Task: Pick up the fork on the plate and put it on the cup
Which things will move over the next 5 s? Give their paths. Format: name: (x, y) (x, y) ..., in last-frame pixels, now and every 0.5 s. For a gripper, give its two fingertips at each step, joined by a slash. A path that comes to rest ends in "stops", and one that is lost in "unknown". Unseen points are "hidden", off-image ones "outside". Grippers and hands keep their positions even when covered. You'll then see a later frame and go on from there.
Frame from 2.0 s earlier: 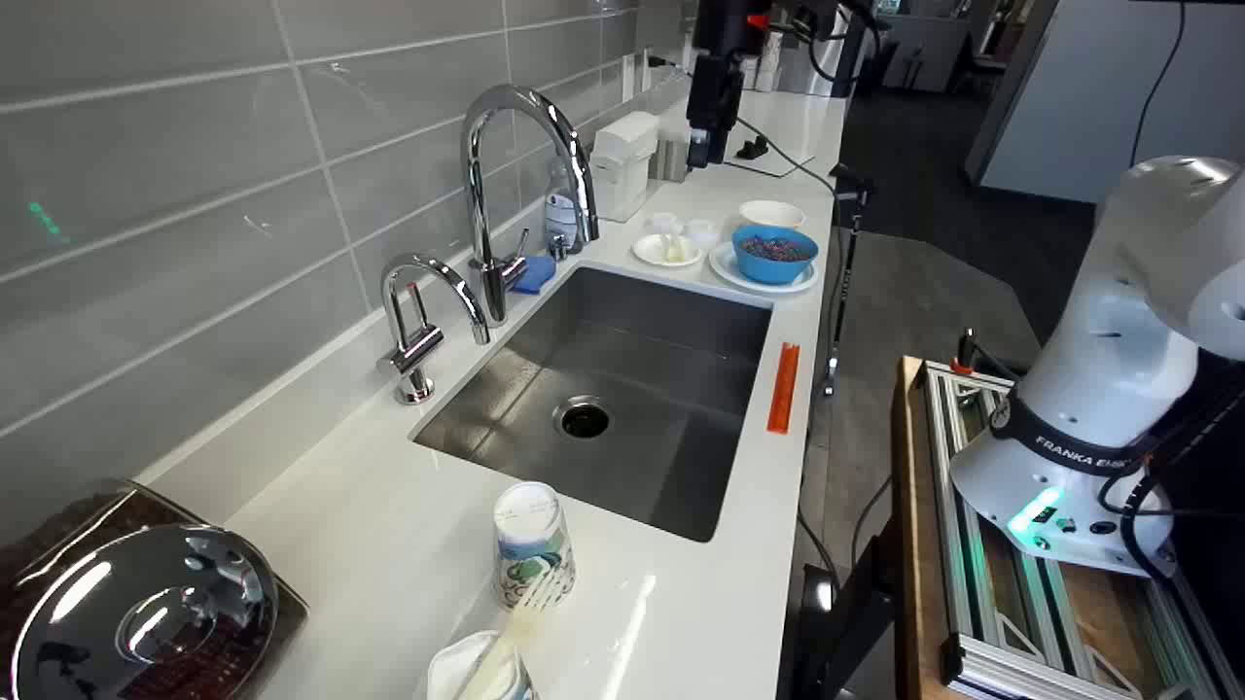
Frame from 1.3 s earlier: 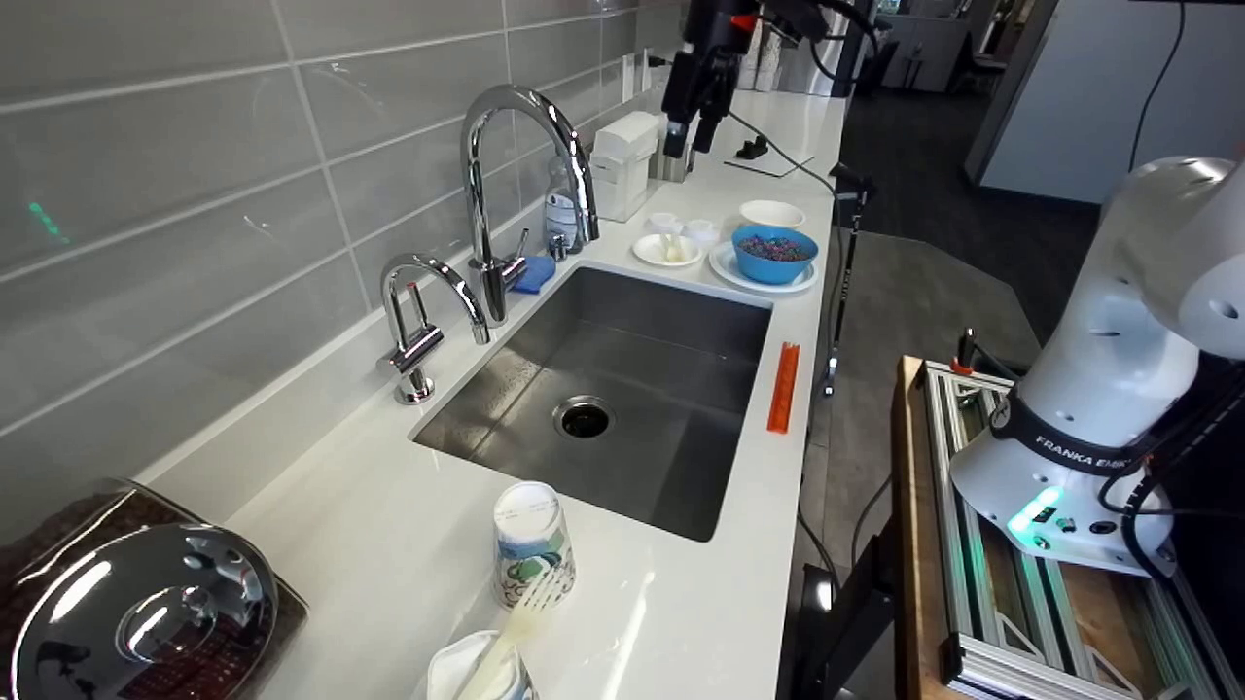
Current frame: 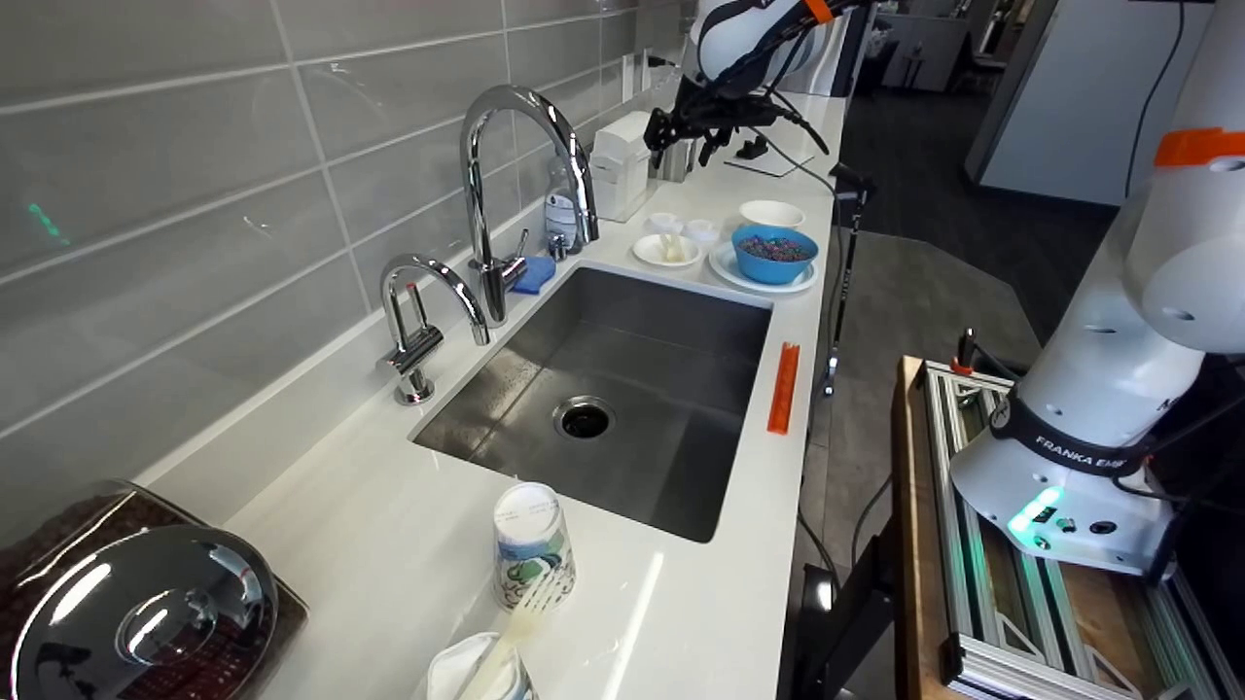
gripper: (700, 162)/(657, 165) (704, 170)/(661, 174) (711, 194)/(669, 202) (708, 201)/(666, 208) (711, 206)/(670, 214) (710, 229)/(670, 234) (706, 236)/(667, 241) (709, 234)/(672, 238) (706, 239)/(675, 242) (700, 243)/(678, 246) (697, 245)/(679, 247)

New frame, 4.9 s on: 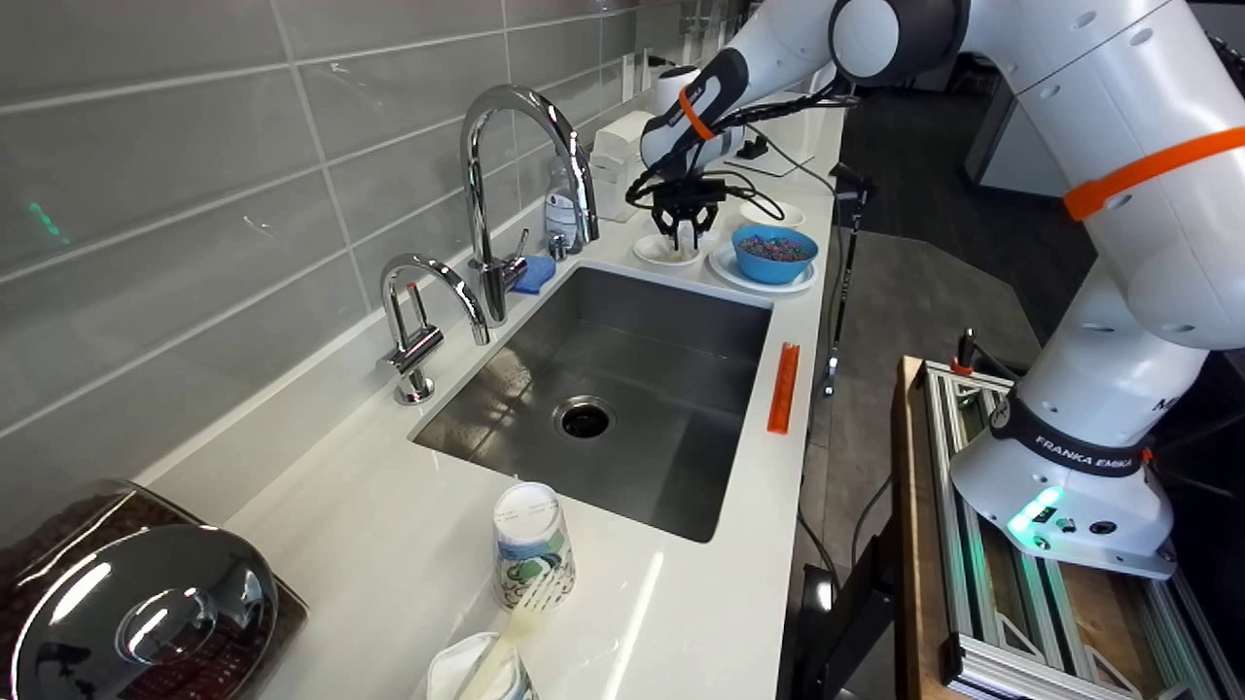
cream plastic knife: (683, 245) (683, 245) (683, 245) (682, 242) (682, 236) (681, 230) (679, 201) (673, 184) (673, 194) (674, 215) (668, 234)
gripper: (697, 245)/(679, 247) (696, 245)/(678, 247) (691, 247)/(681, 248) (692, 250)/(680, 251) (687, 249)/(682, 250) (685, 234)/(680, 235) (684, 203)/(679, 204) (680, 182)/(675, 184) (687, 190)/(683, 192) (697, 221)/(695, 224) (686, 235)/(686, 239)

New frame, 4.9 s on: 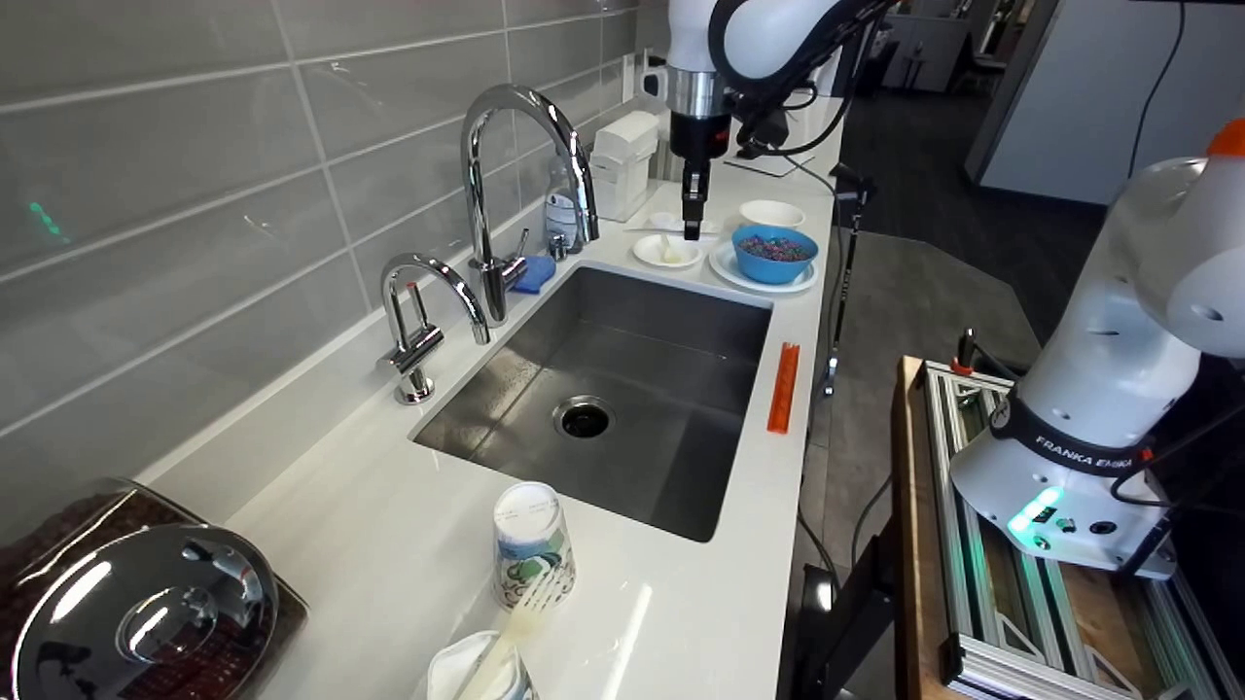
cream plastic knife: (671, 233) (661, 236) (657, 245) (651, 295) (638, 325) (624, 351) (607, 380) (581, 409) (555, 430) (538, 442) (536, 448)
gripper: (692, 233)/(691, 237) (683, 236)/(683, 240) (677, 245)/(678, 250) (670, 290)/(674, 295) (656, 314)/(662, 319) (642, 335)/(650, 339) (622, 358)/(632, 363) (599, 387)/(609, 391) (570, 406)/(580, 410) (553, 417)/(564, 422) (553, 418)/(563, 422)

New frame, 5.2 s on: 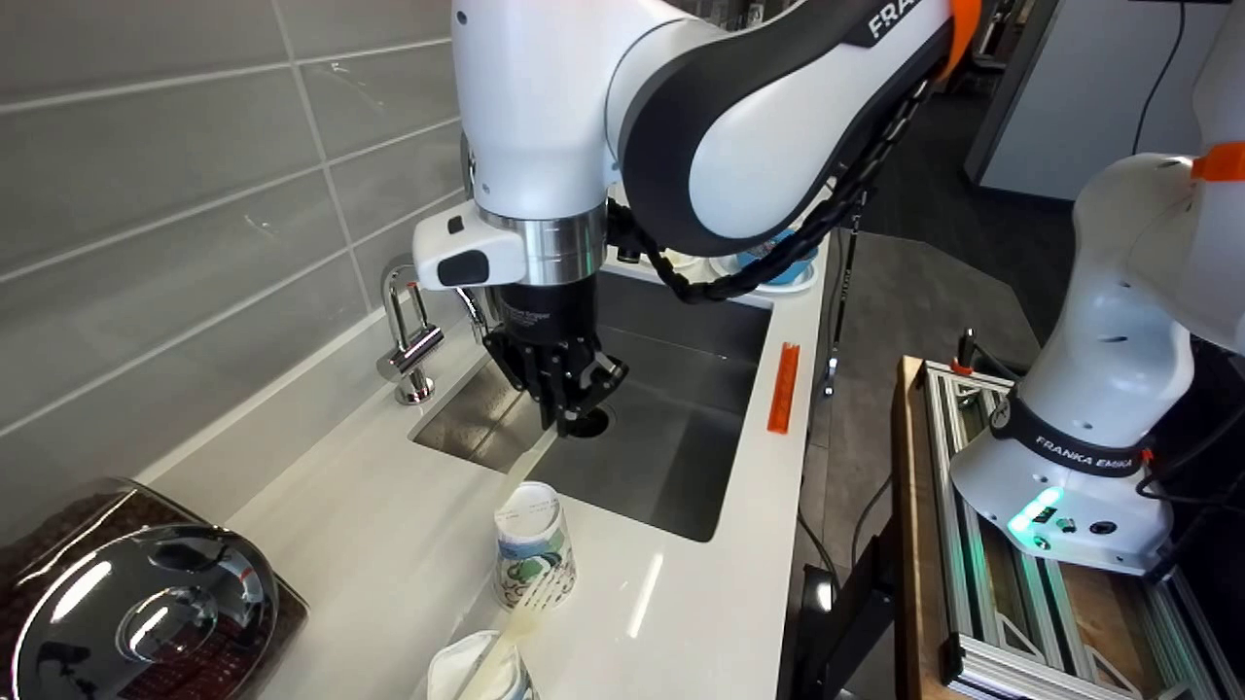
cream plastic knife: (535, 451) (533, 480) (528, 494) (522, 507) (523, 511) (524, 516) stops
gripper: (553, 423)/(563, 427) (551, 447)/(562, 451) (538, 463)/(549, 467) (538, 474)/(549, 478) (537, 478)/(548, 482) (537, 481)/(548, 485) (537, 485)/(548, 489) (533, 488)/(555, 495) (507, 474)/(578, 498) (496, 463)/(581, 494) (501, 417)/(584, 455)

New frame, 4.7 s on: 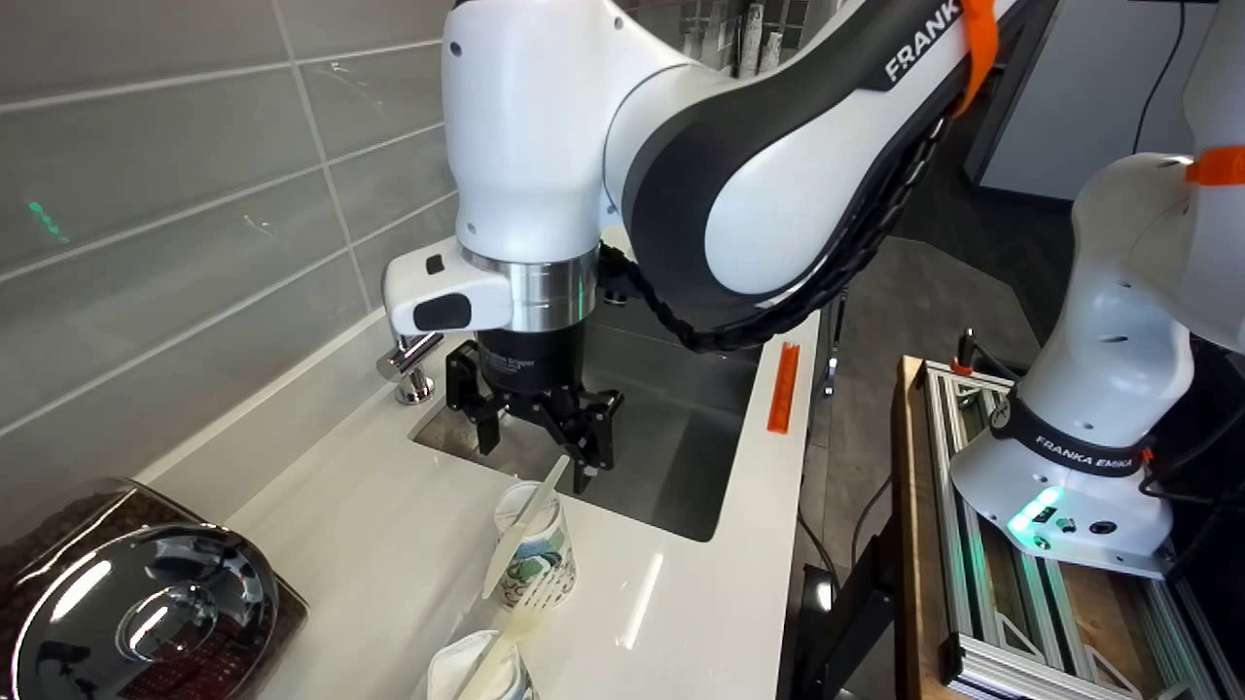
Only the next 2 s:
gripper: (492, 448)/(578, 482) (519, 392)/(598, 436) (576, 361)/(646, 412) (609, 346)/(672, 405) (641, 325)/(697, 387)

